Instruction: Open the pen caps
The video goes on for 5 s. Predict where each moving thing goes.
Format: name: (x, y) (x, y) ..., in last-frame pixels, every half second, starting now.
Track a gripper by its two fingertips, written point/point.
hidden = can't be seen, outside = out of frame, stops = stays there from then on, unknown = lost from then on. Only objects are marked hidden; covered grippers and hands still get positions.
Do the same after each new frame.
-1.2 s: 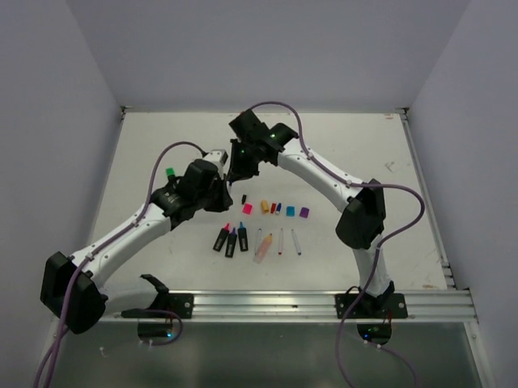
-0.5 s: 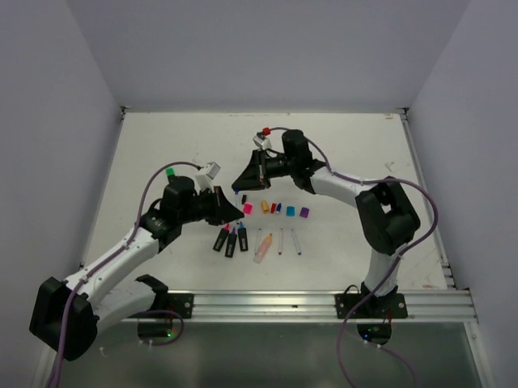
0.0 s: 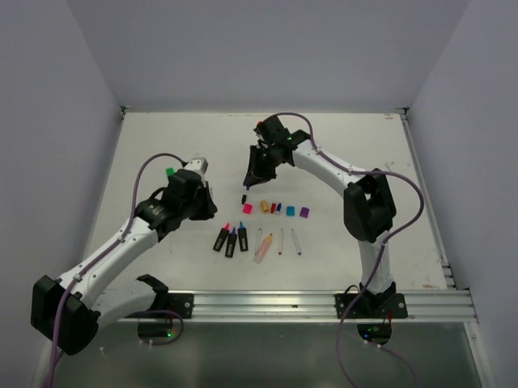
thin white pen with blue tip: (211, 198) (206, 215) (206, 225) stops
small dark blue pen cap: (248, 187) (260, 202) (259, 203) (257, 207) stops
black highlighter with green tip: (173, 183) (173, 183) (173, 183) hidden hidden (173, 183) (194, 186) (217, 191) (224, 202) (224, 205) (225, 211)
green highlighter cap: (170, 172) (170, 172) (170, 172) hidden hidden hidden hidden (220, 175) (226, 184) (227, 189) (228, 195)
robot's left gripper: (215, 209)/(215, 209) (207, 221)/(207, 221) (205, 230)/(209, 229) (197, 213)/(214, 211) (167, 184)/(186, 178) (167, 183)/(179, 180) (178, 185)/(183, 184) (218, 189)/(223, 189) (224, 198)/(229, 198) (225, 200)/(229, 200) (220, 206)/(233, 206)
robot's right gripper: (245, 184)/(248, 184) (259, 201)/(261, 202) (257, 201)/(262, 201) (252, 195)/(264, 195) (256, 187)/(274, 186) (265, 194)/(282, 194) (266, 196)/(283, 196) (244, 177)/(261, 179) (227, 184)/(240, 187) (224, 188)/(233, 190) (226, 195)/(229, 196)

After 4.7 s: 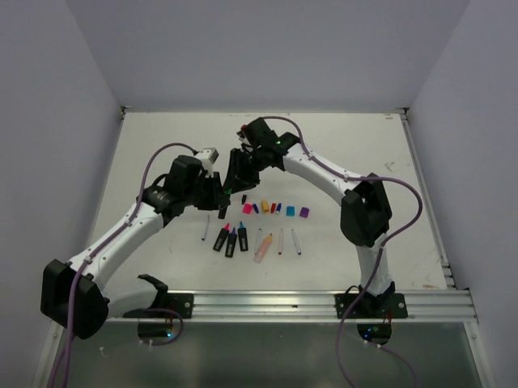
black highlighter with green tip: (223, 207) (226, 213) (227, 212) (222, 201) (218, 202) hidden hidden hidden hidden (214, 233) (215, 235)
green highlighter cap: (227, 191) (229, 197) (230, 196) (225, 185) (232, 184) (240, 194) (237, 201) (233, 202) stops
robot's left gripper: (224, 202)/(229, 202) (222, 211)/(235, 212) (238, 217)/(242, 218) (234, 214)/(238, 214) (221, 205)/(226, 206) (212, 217)/(214, 217) (212, 221)/(214, 221) (215, 218)/(217, 218) (210, 227)/(213, 227) (217, 234)/(218, 234) (210, 234)/(223, 228)
robot's right gripper: (224, 190)/(231, 191) (232, 205)/(234, 205) (224, 192)/(226, 193) (221, 188)/(224, 189) (224, 181)/(227, 181) (240, 198)/(243, 198) (234, 201)/(238, 200) (231, 200)/(242, 200) (240, 201)/(252, 201) (248, 208)/(261, 208) (252, 210)/(265, 209)

